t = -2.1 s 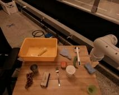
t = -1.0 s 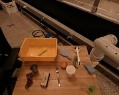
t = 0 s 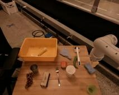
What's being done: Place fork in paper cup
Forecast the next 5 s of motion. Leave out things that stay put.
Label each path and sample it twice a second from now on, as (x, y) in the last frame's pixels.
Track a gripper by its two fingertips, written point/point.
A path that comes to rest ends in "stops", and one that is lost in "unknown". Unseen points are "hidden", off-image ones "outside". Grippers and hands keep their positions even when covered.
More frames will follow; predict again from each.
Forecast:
robot's right gripper: (92, 68)/(89, 57) (89, 65)/(87, 54) (76, 63)/(72, 53) (75, 63)/(71, 53) (72, 65)/(67, 55) (63, 69)/(57, 60) (63, 69)/(57, 60) (61, 70)/(55, 61) (59, 71)/(53, 63) (60, 71)/(54, 64) (60, 73)/(55, 65)

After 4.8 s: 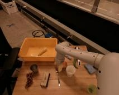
metal fork: (58, 77) (58, 77) (59, 78) (59, 79) (58, 74) (56, 68) (56, 62) (58, 56) (65, 54) (70, 56) (76, 59)
robot's right gripper: (60, 72)/(55, 64) (59, 73)/(55, 66) (58, 72)/(56, 68) (57, 70)/(57, 70) (57, 68)/(56, 68) (56, 64)/(55, 63) (55, 57)/(55, 56) (57, 51)/(56, 50) (68, 46)/(68, 45) (79, 48)/(79, 47) (80, 53)/(80, 52)

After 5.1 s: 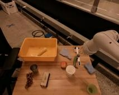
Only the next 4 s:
metal fork: (77, 60) (76, 60) (76, 59) (76, 60) (73, 64) (71, 66) (70, 67) (70, 70) (70, 71)
white paper cup: (71, 71) (71, 71) (70, 71) (70, 71) (70, 71) (70, 71) (70, 72) (69, 74) (69, 76)
robot's right gripper: (79, 54)/(79, 53) (78, 55)/(78, 54) (79, 52)/(79, 51) (79, 54)/(78, 53) (75, 57)/(75, 56) (73, 59)/(73, 59) (72, 62)/(72, 61) (70, 64)/(70, 63) (71, 67)/(69, 61)

